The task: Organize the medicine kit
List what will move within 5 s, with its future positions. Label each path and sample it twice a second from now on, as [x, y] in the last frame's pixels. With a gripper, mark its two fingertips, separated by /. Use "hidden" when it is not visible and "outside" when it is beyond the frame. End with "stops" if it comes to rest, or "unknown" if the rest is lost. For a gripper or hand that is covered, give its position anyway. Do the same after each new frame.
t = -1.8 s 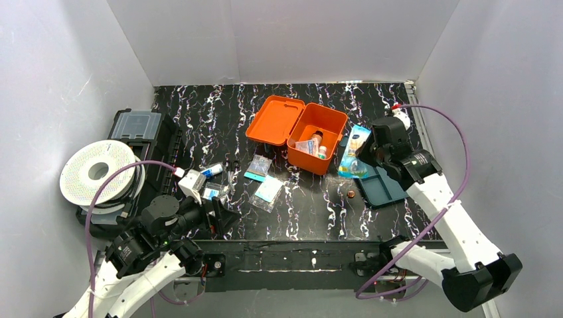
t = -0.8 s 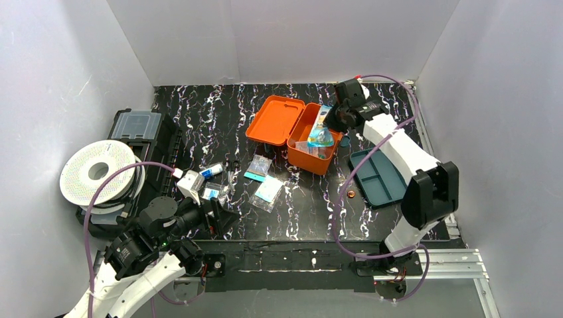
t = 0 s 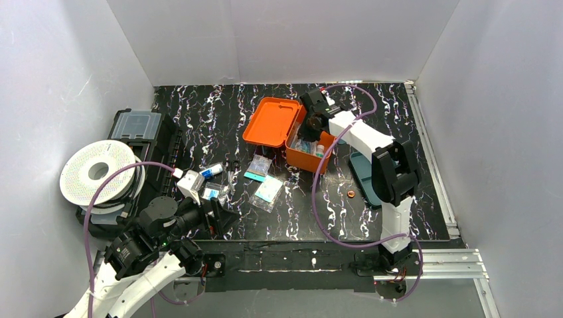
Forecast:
clear bag with white pads: [267, 192] [267, 192] [267, 192] [267, 192] [267, 192] [267, 192] [266, 193] [261, 192] [256, 190] [262, 193] [274, 198]
robot's right gripper: [299, 136]/[304, 138] [304, 128]/[316, 133] [300, 145]/[318, 151] [287, 177]/[307, 182] [268, 184]/[289, 188] [265, 188]/[286, 194] [265, 190]/[283, 197] [265, 190]/[275, 193] [267, 191]/[267, 191] [274, 195]/[274, 195] [283, 199]/[283, 199]

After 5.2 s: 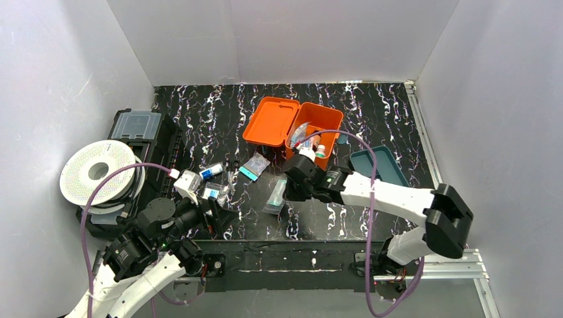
clear bag with white pads: [276, 195] [291, 165] [313, 127] [318, 128] [318, 134] [320, 133] hidden [321, 133] stops
robot's left gripper: [217, 201]/[238, 211] [217, 201]/[238, 211] [218, 201]/[239, 211] [218, 201]/[239, 211] [218, 201]/[239, 211] [218, 201]/[239, 211] [217, 200]/[238, 211] [212, 200]/[234, 209] [205, 199]/[227, 207] stops
robot's right gripper: [285, 195]/[285, 195] [297, 171]/[297, 171] [319, 131]/[319, 131] [323, 125]/[323, 125] [326, 127]/[334, 129] [319, 116]/[330, 119] [281, 131]/[299, 132] [257, 162]/[276, 159] [240, 168]/[262, 162] [240, 173]/[259, 164] [241, 172]/[256, 164]

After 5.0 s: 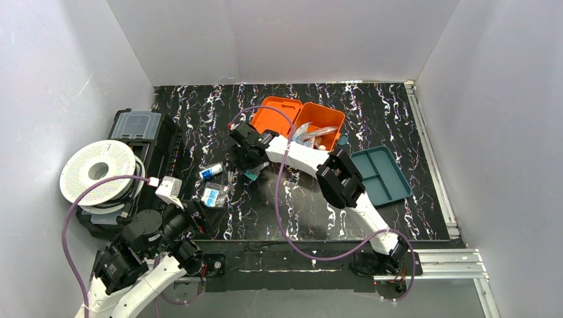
clear bag with teal strip: [257, 168] [257, 170] [261, 185] [272, 193] [284, 168] [299, 142] [307, 141] [311, 146] [314, 147] hidden hidden
robot's right gripper: [241, 172]/[256, 164] [249, 173]/[256, 170] [258, 189]/[259, 189] [274, 200]/[274, 200] [282, 177]/[282, 177] [300, 139]/[301, 139] [311, 143]/[311, 143] [316, 155]/[316, 155] [312, 142]/[326, 142] [302, 142]/[321, 139] [271, 176]/[290, 171]

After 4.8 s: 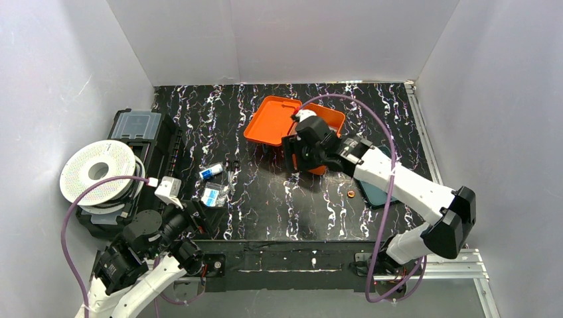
robot's right gripper: [284, 166]/[304, 161] [249, 194]/[270, 187] [225, 188]/[246, 182] [205, 174]/[227, 170] [204, 171]/[225, 175] [201, 166]/[221, 172] [204, 167]/[220, 171] [213, 171]/[215, 171] [217, 174]/[217, 174] [231, 171]/[231, 171] [256, 168]/[270, 166]

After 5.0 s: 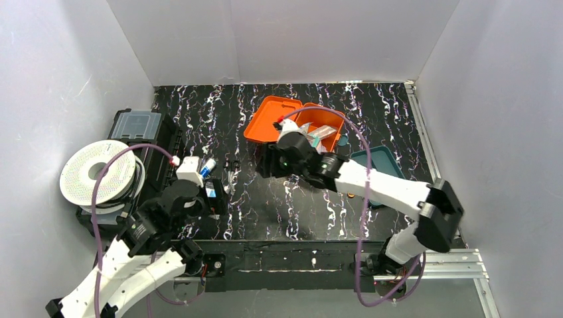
small white and blue bottle: [207, 169] hidden [207, 169] [207, 169] [208, 171] [211, 173] [220, 156] [269, 139] [300, 133] [309, 135] [304, 141]
robot's left gripper: [202, 194]/[229, 196] [209, 172]/[237, 178] [199, 168]/[225, 172] [195, 164]/[219, 167] [202, 170]/[218, 172] [208, 171]/[211, 172] [218, 151]/[221, 151] [267, 135]/[270, 135] [303, 128]/[306, 128] [308, 134]/[312, 133] [302, 136]/[315, 138]
robot's right gripper: [256, 168]/[271, 166] [283, 196]/[299, 191] [291, 207]/[307, 200] [295, 209]/[311, 203] [297, 211]/[313, 205] [299, 213]/[315, 207] [309, 206]/[327, 201] [328, 202]/[346, 197] [328, 204]/[345, 199] [326, 207]/[343, 202] [322, 207]/[341, 202]

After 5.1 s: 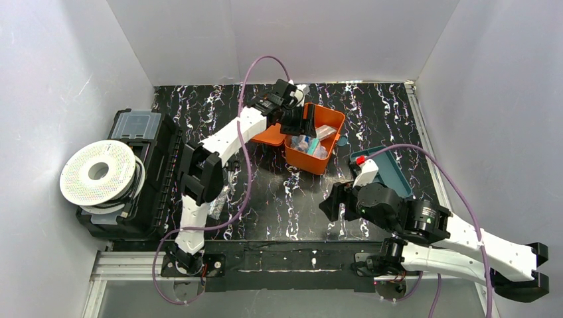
blue and yellow packet: [300, 138] [300, 138] [300, 138] [300, 138] hidden hidden hidden hidden hidden hidden [287, 141]
clear bag with white pads: [322, 134] [322, 134] [322, 134] hidden hidden hidden hidden [314, 154] [303, 155] [299, 155] hidden
clear bag with teal strip: [314, 147] [314, 147] [314, 147] [314, 147] [315, 149] [315, 152] [311, 154] [297, 155] [284, 153] [280, 153] [279, 153]
small white and blue bottle: [304, 141] [304, 142] [304, 142] hidden hidden hidden hidden hidden hidden [284, 145] [284, 145]
robot's left gripper: [301, 132]/[314, 135] [291, 114]/[307, 119] [248, 146]/[270, 154] [222, 183]/[244, 194] [224, 198]/[244, 209] [228, 202]/[247, 214] [230, 203]/[248, 215] [229, 203]/[247, 215] [228, 204]/[246, 216] [227, 204]/[246, 216] [222, 203]/[243, 212]
robot's right gripper: [320, 204]/[341, 199] [316, 185]/[341, 177] [309, 166]/[332, 153] [301, 156]/[319, 142] [293, 154]/[307, 143] [298, 159]/[303, 155] [294, 156]/[295, 156] [281, 149]/[282, 149] [266, 145]/[267, 145] [254, 137]/[270, 136] [270, 165]/[285, 160]

